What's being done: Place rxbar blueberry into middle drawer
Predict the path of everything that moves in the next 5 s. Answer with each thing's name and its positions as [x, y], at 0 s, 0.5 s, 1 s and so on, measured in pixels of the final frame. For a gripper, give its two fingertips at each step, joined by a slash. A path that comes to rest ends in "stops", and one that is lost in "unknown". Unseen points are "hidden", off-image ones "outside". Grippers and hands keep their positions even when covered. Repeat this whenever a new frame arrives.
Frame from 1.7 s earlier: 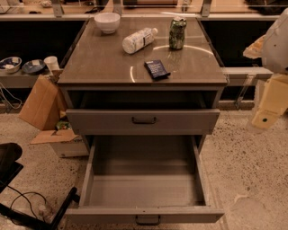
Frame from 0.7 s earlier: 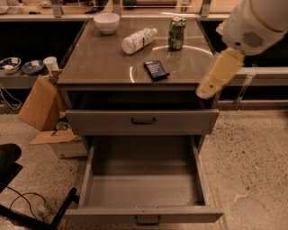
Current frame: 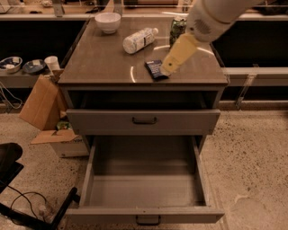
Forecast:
dark blue rxbar blueberry bar: [157, 70] [157, 70] [157, 70] [157, 70] [157, 70] [158, 68] [159, 68] [159, 68] [154, 71] [148, 73] [148, 73]
robot gripper with yellow fingers: [164, 73]/[194, 33] [156, 63]/[192, 39] [154, 60]/[192, 49] [152, 60]/[187, 53] [153, 66]/[174, 62] [155, 65]/[166, 63] [157, 64]/[163, 63] [159, 64]/[163, 63] [149, 65]/[170, 61] [140, 67]/[177, 58] [141, 69]/[175, 56]

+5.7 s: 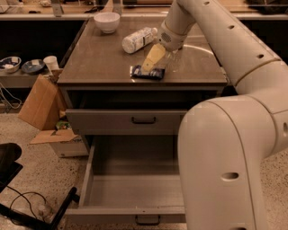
dark blue rxbar blueberry bar: [148, 73] [148, 73] [148, 73] [148, 73] [151, 71] [153, 70] [156, 68] [173, 68] [195, 81] [206, 112] [209, 128]
robot gripper with yellow fingers: [144, 73]/[173, 54] [144, 77]/[171, 56] [145, 82]/[169, 57] [146, 83]/[163, 63] [150, 79]/[158, 66] [152, 76]/[156, 68] [156, 74]/[159, 67] [173, 76]/[176, 68] [194, 92]/[197, 84] [205, 121]/[206, 114] [207, 136]/[208, 129]

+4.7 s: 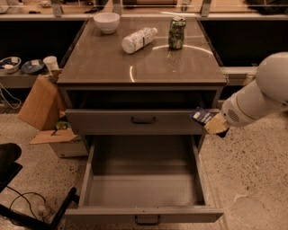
dark blue rxbar blueberry bar: [210, 122] [209, 131] [197, 141] [180, 152] [162, 163] [155, 165] [153, 172] [151, 172] [149, 173] [149, 180] [148, 186]
robot gripper with yellow fingers: [208, 131]/[209, 124] [207, 139]/[208, 132] [195, 148]/[196, 142] [178, 159]/[178, 153] [161, 169]/[161, 164] [153, 171]/[154, 166] [151, 178]/[152, 173] [149, 178]/[151, 172] [148, 179]/[151, 171] [144, 180]/[153, 166] [141, 181]/[155, 161]

